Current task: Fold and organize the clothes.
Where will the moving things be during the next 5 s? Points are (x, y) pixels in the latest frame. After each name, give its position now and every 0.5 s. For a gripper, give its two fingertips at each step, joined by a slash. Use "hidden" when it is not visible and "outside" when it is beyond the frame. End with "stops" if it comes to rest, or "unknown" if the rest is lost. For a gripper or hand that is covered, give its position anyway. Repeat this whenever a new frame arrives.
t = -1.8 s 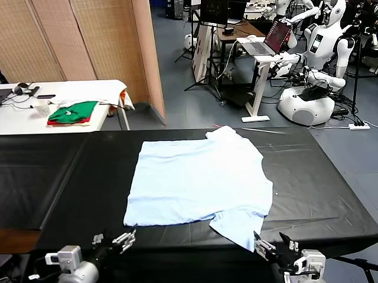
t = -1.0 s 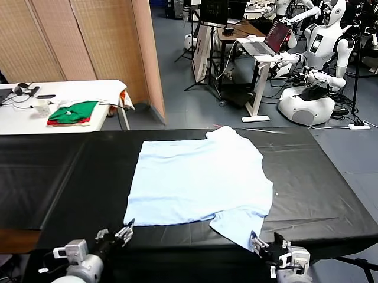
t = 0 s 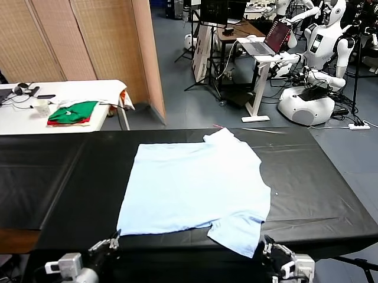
light blue T-shirt: (198, 190) (196, 192) (196, 192) (196, 192) (196, 194) (197, 187) (198, 179) (198, 176) stops
robot's left gripper: (120, 231)/(122, 231) (118, 226)/(120, 225) (120, 230)/(123, 230) (120, 231)/(122, 231) (116, 231)/(118, 231) (118, 212)/(120, 212) (127, 189)/(130, 189) (126, 187)/(128, 187) (122, 189)/(132, 188) (116, 206)/(139, 203) (115, 208)/(138, 205)
robot's right gripper: (266, 238)/(263, 238) (261, 230)/(256, 229) (270, 236)/(244, 235) (256, 238)/(252, 238) (263, 236)/(260, 236) (261, 205)/(258, 205) (255, 186)/(253, 187) (254, 177)/(252, 177) (264, 185)/(245, 187) (272, 198)/(248, 200) (269, 201)/(252, 202)

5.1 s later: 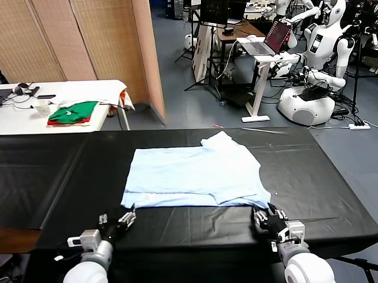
light blue T-shirt: (198, 176) (197, 178) (195, 188) (191, 197) (190, 199) (190, 199) (190, 199) (190, 199) (190, 199) (189, 196) (189, 192)
robot's left gripper: (115, 208)/(138, 205) (130, 208)/(132, 208) (116, 216)/(118, 216) (109, 231)/(114, 231) (97, 223)/(124, 222) (107, 176)/(130, 175) (116, 164)/(137, 163) (116, 168)/(136, 167) (118, 168)/(137, 167) (124, 167)/(135, 166) (129, 163)/(131, 163)
robot's right gripper: (268, 200)/(253, 201) (265, 205)/(262, 205) (270, 221)/(267, 221) (271, 226)/(259, 227) (275, 208)/(248, 212) (266, 165)/(243, 167) (251, 150)/(231, 152) (242, 148)/(223, 151) (239, 151)/(221, 154) (235, 153)/(221, 155) (231, 146)/(229, 146)

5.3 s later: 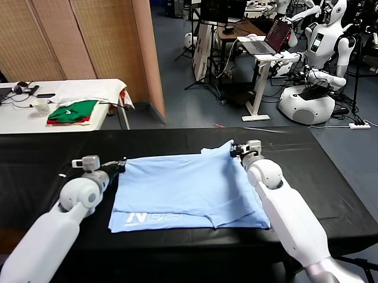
light blue T-shirt: (189, 190) (189, 196) (189, 203) (189, 205) (189, 205) (189, 205) (189, 205) (189, 203) (189, 200) stops
robot's left gripper: (127, 159)/(129, 159) (124, 170)/(127, 170) (123, 184)/(125, 184) (121, 195)/(124, 195) (116, 201)/(124, 202) (104, 185)/(129, 186) (115, 181)/(137, 180) (111, 189)/(133, 188) (126, 185)/(128, 185) (122, 175)/(125, 175) (104, 180)/(126, 181)
robot's right gripper: (235, 142)/(233, 142) (245, 158)/(243, 159) (249, 182)/(247, 182) (249, 190)/(246, 191) (251, 191)/(244, 193) (264, 175)/(240, 180) (263, 168)/(242, 169) (258, 173)/(241, 173) (253, 173)/(251, 173) (258, 174)/(247, 174) (275, 173)/(251, 173)

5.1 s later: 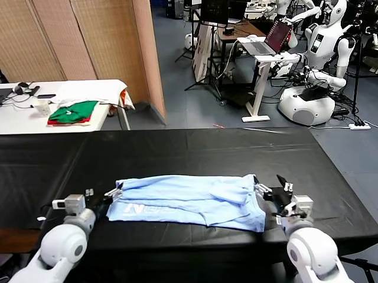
light blue T-shirt: (188, 200) (188, 200) (188, 200) (188, 200) (178, 199) (168, 198) (157, 198) (167, 198) (177, 199) (183, 199) (183, 199)
robot's left gripper: (103, 183)/(125, 182) (98, 180)/(121, 177) (107, 192)/(129, 188) (110, 199)/(131, 194) (125, 198)/(128, 198) (107, 188)/(110, 189) (95, 183)/(98, 183) (157, 187)/(160, 187) (198, 186)/(201, 187) (205, 188)/(209, 189) (201, 184)/(224, 188)
robot's right gripper: (278, 174)/(254, 174) (277, 183)/(253, 183) (280, 185)/(255, 185) (281, 185)/(256, 185) (278, 182)/(254, 183) (278, 180)/(253, 181) (277, 183)/(251, 183) (292, 193)/(265, 191) (295, 198)/(268, 196) (294, 198)/(266, 196) (279, 194)/(253, 195)

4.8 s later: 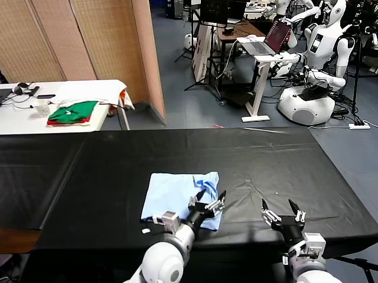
light blue T-shirt: (183, 199) (183, 199) (183, 199) (183, 199) (183, 199) (183, 199) (183, 199) (183, 199) (175, 198) (148, 192) (113, 182)
robot's left gripper: (208, 191)/(227, 192) (175, 172)/(198, 178) (144, 172)/(168, 177) (136, 180)/(161, 184) (135, 182)/(160, 186) (141, 188)/(162, 188) (142, 189)/(160, 185) (145, 192)/(160, 188) (151, 191)/(153, 190) (116, 177)/(118, 177) (77, 154)/(80, 155)
robot's right gripper: (289, 197)/(262, 196) (250, 187)/(226, 193) (216, 178)/(196, 191) (215, 173)/(196, 184) (226, 173)/(206, 179) (250, 176)/(227, 179) (253, 182)/(229, 185) (251, 181)/(227, 184) stops

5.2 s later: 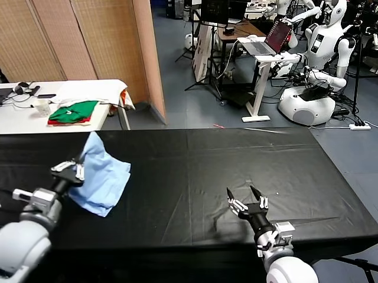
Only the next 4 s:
light blue T-shirt: (99, 178) (138, 190) (169, 197) (177, 199) (177, 199) (177, 199) (197, 193) (231, 187) (246, 185)
robot's left gripper: (81, 151)/(84, 152) (151, 181)/(153, 181) (192, 176)/(195, 176) (176, 161)/(199, 166) (150, 161)/(174, 166) (137, 166)/(161, 169) (132, 167)/(156, 170) (130, 169)/(154, 171) (134, 174)/(158, 176)
robot's right gripper: (251, 184)/(226, 185) (250, 185)/(226, 187) (238, 191)/(215, 194) (224, 194)/(203, 196) (221, 197)/(201, 196) (211, 198)/(203, 197) (209, 185)/(207, 185) (268, 179)/(266, 179) (290, 178)/(277, 178)

